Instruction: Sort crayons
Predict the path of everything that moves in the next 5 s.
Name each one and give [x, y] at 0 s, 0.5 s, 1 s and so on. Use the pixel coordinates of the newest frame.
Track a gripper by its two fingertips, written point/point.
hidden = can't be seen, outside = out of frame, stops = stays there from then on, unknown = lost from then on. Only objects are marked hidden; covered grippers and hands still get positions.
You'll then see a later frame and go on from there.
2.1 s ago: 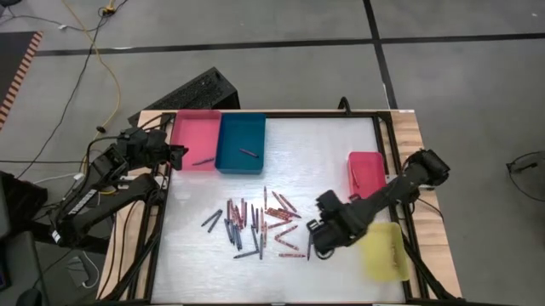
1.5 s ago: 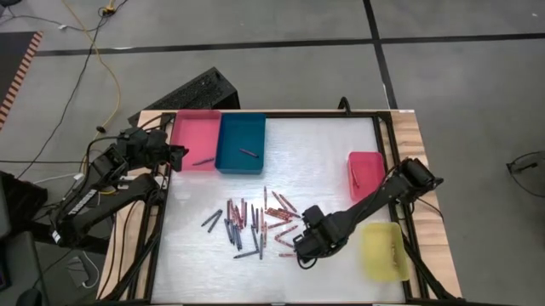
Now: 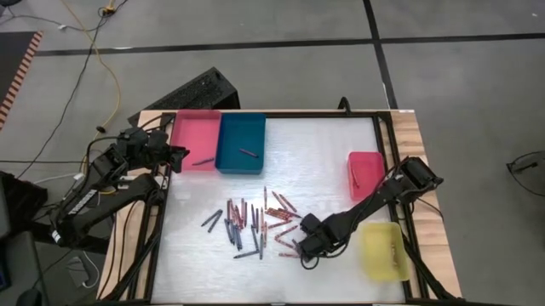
purple crayon: hidden hidden hidden hidden hidden hidden hidden [255, 150] [243, 134] hidden hidden
robot's right gripper: [311, 242]/[315, 238] [298, 250]/[304, 242] [298, 252]/[303, 243] [303, 253]/[307, 244] [309, 245]/[311, 242] [308, 227]/[308, 226] [271, 176]/[271, 176] [252, 147]/[252, 147] [242, 135]/[242, 135] [246, 143]/[246, 143] [249, 147]/[249, 147]

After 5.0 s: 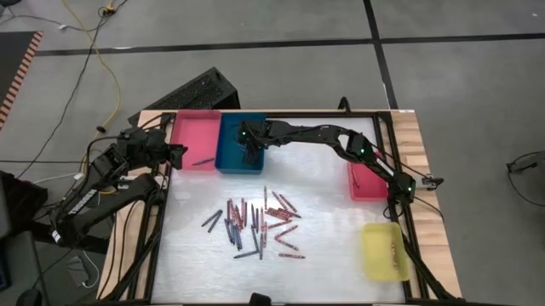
purple crayon: hidden hidden hidden [250, 139] [252, 132] stops
blue crayon: [211, 218] [211, 218] [211, 218] [211, 218] [211, 218] [211, 218] [211, 218] [213, 215] [215, 212] [218, 208] [218, 192]
robot's left gripper: [183, 146]/[187, 148] [183, 146]/[187, 148] [184, 147]/[188, 149] [197, 161]/[198, 164] [200, 177]/[201, 181] [204, 205]/[205, 210] [206, 214]/[208, 219] [207, 217]/[209, 222] [206, 220]/[207, 222] [215, 216]/[215, 216] [217, 193]/[217, 193]
robot's right gripper: [249, 147]/[249, 147] [249, 147]/[250, 146] [244, 145]/[245, 141] [248, 137]/[249, 132] [279, 181]/[279, 175] [285, 198]/[285, 192] [285, 201]/[285, 195] [286, 208]/[286, 202] [285, 208]/[285, 202] [268, 206]/[267, 201] [296, 182]/[295, 177]

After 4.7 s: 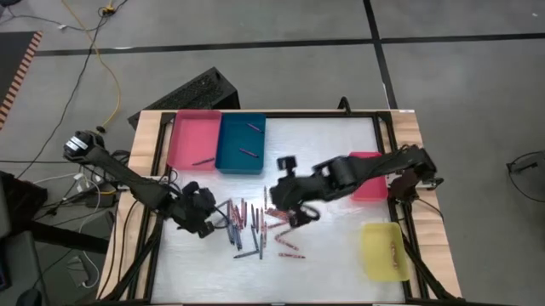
blue crayon: [219, 207] [217, 183] [226, 183] [233, 182] [235, 181] [237, 180] [238, 180] [238, 169] [232, 154] [217, 151] [205, 149]
robot's left gripper: [216, 209]/[216, 209] [216, 187]/[216, 187] [225, 184]/[225, 185] [233, 182]/[233, 183] [233, 182]/[233, 182] [236, 180]/[236, 181] [236, 181]/[236, 182] [232, 175]/[234, 181] [215, 164]/[219, 172] [205, 155]/[208, 164] [201, 153]/[204, 161]
robot's right gripper: [273, 196]/[272, 191] [298, 176]/[298, 171] [279, 172]/[280, 168] [243, 183]/[243, 177] [238, 190]/[238, 175] [237, 190]/[237, 178] [238, 180]/[238, 180] [237, 170]/[237, 169] [241, 141]/[241, 141] [221, 139]/[222, 139] [203, 147]/[203, 147]

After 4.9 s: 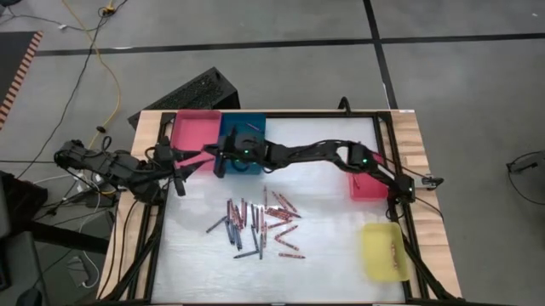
blue crayon: [204, 150] [208, 149] [210, 148] [208, 149] [205, 153] [194, 154] [177, 153] stops
robot's left gripper: [201, 153]/[204, 161] [201, 153]/[204, 161] [201, 153]/[204, 161] [201, 153]/[204, 161] [201, 155]/[204, 163] [201, 165]/[203, 174] [204, 168]/[207, 175] [208, 157]/[211, 163] [200, 152]/[205, 153] [226, 207]/[226, 212] [233, 245]/[231, 252]
robot's right gripper: [204, 146]/[204, 146] [207, 149]/[207, 149] [211, 146]/[211, 145] [212, 148]/[213, 145] [231, 126]/[232, 122] [274, 156]/[274, 152] [310, 175]/[311, 171] [288, 139]/[288, 136] [309, 143]/[310, 141] [300, 217]/[299, 214] [295, 258]/[295, 254]

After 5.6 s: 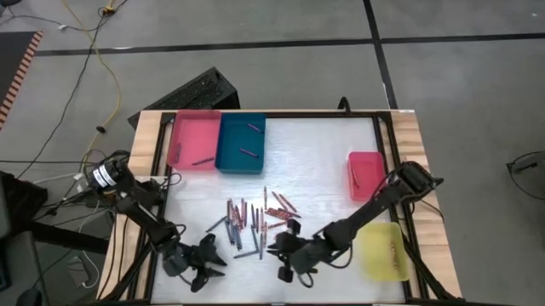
robot's left gripper: [227, 265]/[226, 274] [224, 256]/[223, 264] [228, 244]/[228, 254] [227, 260]/[225, 270] [227, 257]/[225, 267] [226, 254]/[225, 264] [226, 248]/[226, 258] stops
robot's right gripper: [267, 252]/[268, 249] [256, 231]/[257, 228] [273, 244]/[274, 240] [291, 261]/[292, 256] [286, 259]/[287, 248] [282, 259]/[283, 248] [283, 261]/[283, 251] [282, 264]/[283, 254] [284, 261]/[284, 256] [282, 257]/[282, 257] [292, 221]/[292, 221]

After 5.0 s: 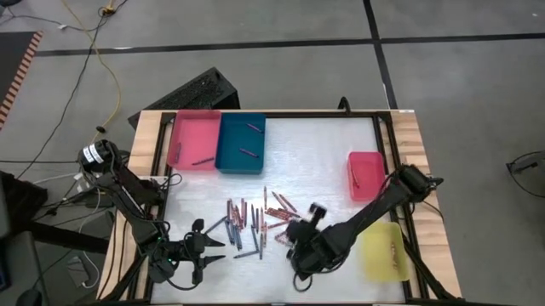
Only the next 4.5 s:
robot's right gripper: [292, 221]/[292, 221] [325, 197]/[325, 197] [343, 186]/[344, 186] [362, 173]/[362, 173] [364, 168]/[364, 168] [360, 168]/[363, 168] [349, 168]/[355, 165] [300, 196]/[303, 191] [289, 205]/[291, 199] [288, 207]/[291, 201]

